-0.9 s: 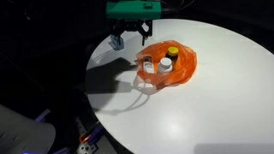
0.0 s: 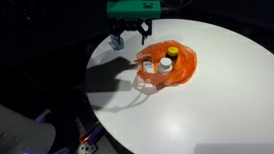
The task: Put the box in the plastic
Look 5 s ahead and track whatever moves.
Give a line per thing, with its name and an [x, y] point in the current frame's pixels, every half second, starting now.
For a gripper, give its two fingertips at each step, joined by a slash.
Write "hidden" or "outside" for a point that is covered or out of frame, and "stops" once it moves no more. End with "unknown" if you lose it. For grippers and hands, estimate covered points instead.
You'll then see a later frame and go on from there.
small blue and white box: [117, 42] [117, 42] [117, 42] [117, 42] [117, 42] [120, 41] [129, 34] [138, 33] [142, 42] [146, 49] [150, 52]
gripper: [141, 45]/[121, 44] [140, 40]/[120, 40] [133, 37]/[116, 40] [127, 35]/[112, 39] [127, 36]/[113, 41] [125, 39]/[119, 42] [133, 33]/[126, 35] [144, 32]/[135, 34] [146, 41]/[135, 42] [153, 52]/[140, 52] [156, 54]/[144, 54]

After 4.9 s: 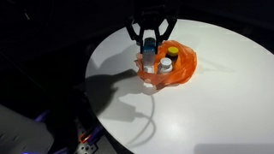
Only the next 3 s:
small blue and white box: [149, 52] [152, 52] [154, 52] [157, 52] [159, 53] [161, 58] [161, 58]
gripper: [156, 54]/[143, 54] [159, 58]/[147, 58] [161, 55]/[150, 55] [162, 53]/[152, 54] [165, 50]/[154, 51] [169, 46]/[148, 47] [163, 38]/[141, 38]

